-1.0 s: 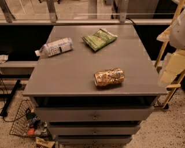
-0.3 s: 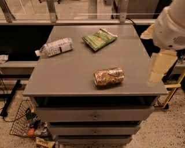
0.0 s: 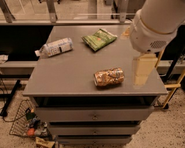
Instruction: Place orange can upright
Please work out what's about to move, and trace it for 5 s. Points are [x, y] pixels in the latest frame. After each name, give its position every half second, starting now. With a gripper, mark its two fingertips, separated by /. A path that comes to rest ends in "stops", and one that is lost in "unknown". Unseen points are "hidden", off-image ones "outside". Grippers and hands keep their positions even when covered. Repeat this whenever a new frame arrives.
orange can: [109, 77] [109, 77] [109, 77] [109, 77] [109, 77] [110, 76] [112, 72] [115, 65] [119, 57] [112, 56] [106, 57]
robot gripper: [137, 88]/[121, 38] [117, 90]/[97, 45] [102, 92]/[85, 51] [101, 93]/[90, 57] [103, 93]/[96, 63] [105, 89]/[102, 68] [108, 83]/[106, 68] [110, 76]/[109, 60] [114, 66]/[112, 50] [106, 62]/[106, 48] [100, 61]/[101, 48]

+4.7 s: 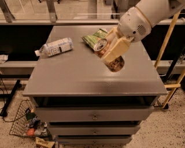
orange can: [109, 55] [105, 58] [101, 60] [102, 59] [105, 57] [103, 59] [102, 61] [102, 63] [101, 63] stops
robot gripper: [104, 61]/[103, 48] [98, 61]/[99, 48] [92, 61]/[95, 49] [94, 60]/[96, 48] [97, 60]/[100, 47] [95, 61]/[98, 49] [95, 63]/[98, 51] [94, 65]/[97, 53] [94, 65]/[97, 54] [92, 66]/[96, 53] [95, 67]/[100, 49]

